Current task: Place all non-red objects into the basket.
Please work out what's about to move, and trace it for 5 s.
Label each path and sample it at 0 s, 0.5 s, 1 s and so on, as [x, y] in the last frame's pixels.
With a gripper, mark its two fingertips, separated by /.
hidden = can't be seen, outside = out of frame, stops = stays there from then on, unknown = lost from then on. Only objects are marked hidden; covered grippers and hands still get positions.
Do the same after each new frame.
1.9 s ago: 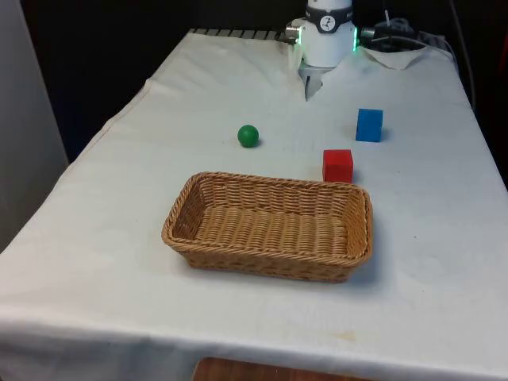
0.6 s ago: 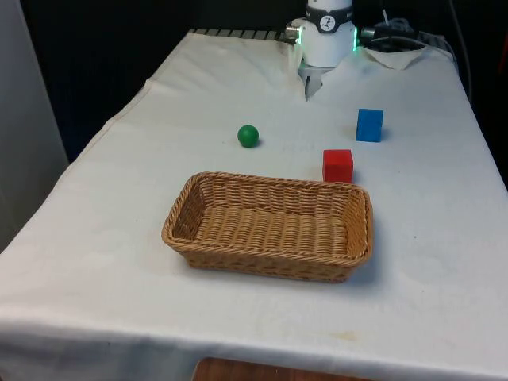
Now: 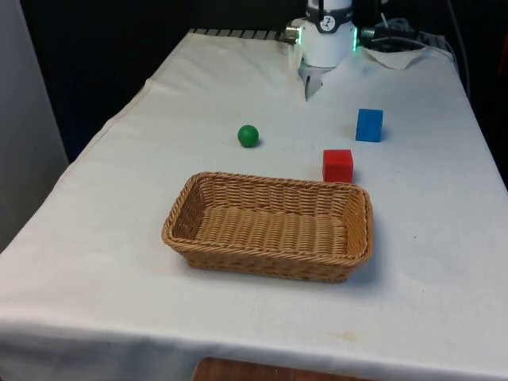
black two-finger gripper: [321, 20]/[377, 20] [330, 45]/[384, 45] [331, 67]/[381, 67] [337, 88]/[387, 89] [337, 97]/[386, 98] [334, 109]/[381, 112] [333, 116]/[377, 115] [334, 111]/[379, 111] [341, 105]/[388, 107] [347, 109]/[395, 111] [348, 118]/[393, 119]

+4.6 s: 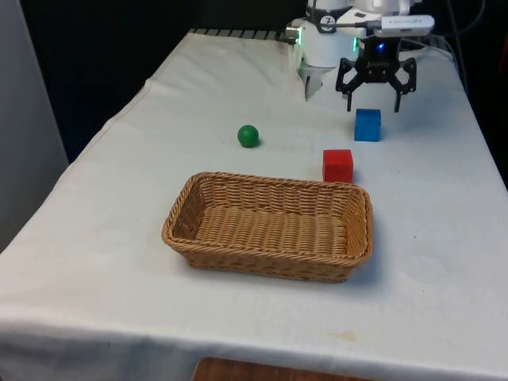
blue cube: [367, 125] [367, 125] [367, 125] [367, 125] [371, 109] [375, 87] [379, 70] [378, 73] [373, 85] [361, 101] [339, 120]
black two-finger gripper: [348, 110]/[396, 112] [347, 120]/[392, 121] [346, 129]/[388, 130] [352, 133]/[381, 133] [356, 117]/[386, 117] [360, 96]/[390, 95] [362, 80]/[394, 79] [360, 82]/[393, 82] [355, 95]/[390, 95] [341, 112]/[378, 113] [319, 131]/[357, 132]

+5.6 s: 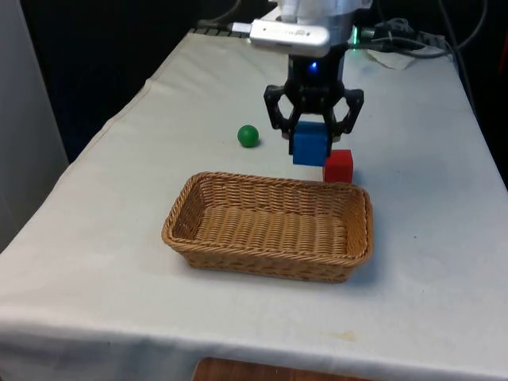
blue cube: [310, 144] [307, 178] [306, 207] [305, 224] stops
black two-finger gripper: [291, 154]/[328, 156] [287, 188]/[326, 191] [284, 211]/[327, 215] [278, 217]/[328, 222] [269, 199]/[325, 205] [261, 182]/[323, 188] [258, 159]/[320, 163] [257, 135]/[318, 137] [254, 115]/[313, 116] [244, 112]/[300, 113] [234, 108]/[286, 109]

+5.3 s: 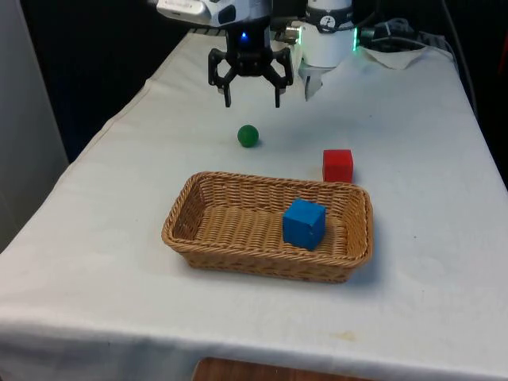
green ball: [248, 136] [248, 136] [248, 136] [248, 136] [247, 136] [246, 136] [247, 124] [245, 114] [242, 113] [238, 115] [236, 126]
black two-finger gripper: [228, 106]/[278, 107] [226, 113]/[275, 114] [225, 119]/[272, 120] [226, 127]/[268, 128] [231, 136]/[262, 137] [234, 141]/[258, 142] [234, 130]/[259, 131] [232, 120]/[258, 121] [228, 120]/[256, 121] [223, 122]/[253, 123] [220, 134]/[252, 135]

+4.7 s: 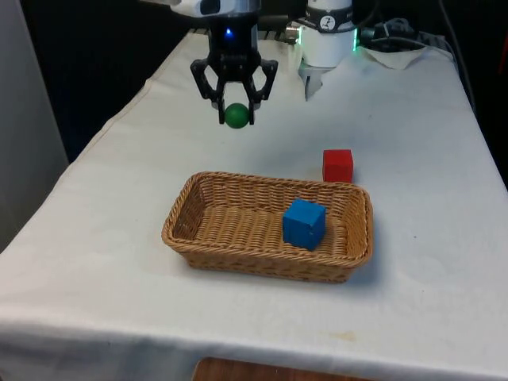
green ball: [237, 116] [237, 135] [243, 164] [251, 184] [259, 203] stops
black two-finger gripper: [221, 123]/[252, 124] [221, 143]/[253, 144] [226, 172]/[259, 173] [223, 184]/[267, 185] [220, 196]/[275, 198] [220, 186]/[278, 187] [223, 155]/[282, 153] [231, 117]/[290, 114] [247, 98]/[307, 93] [264, 93]/[322, 88] [267, 94]/[324, 92]

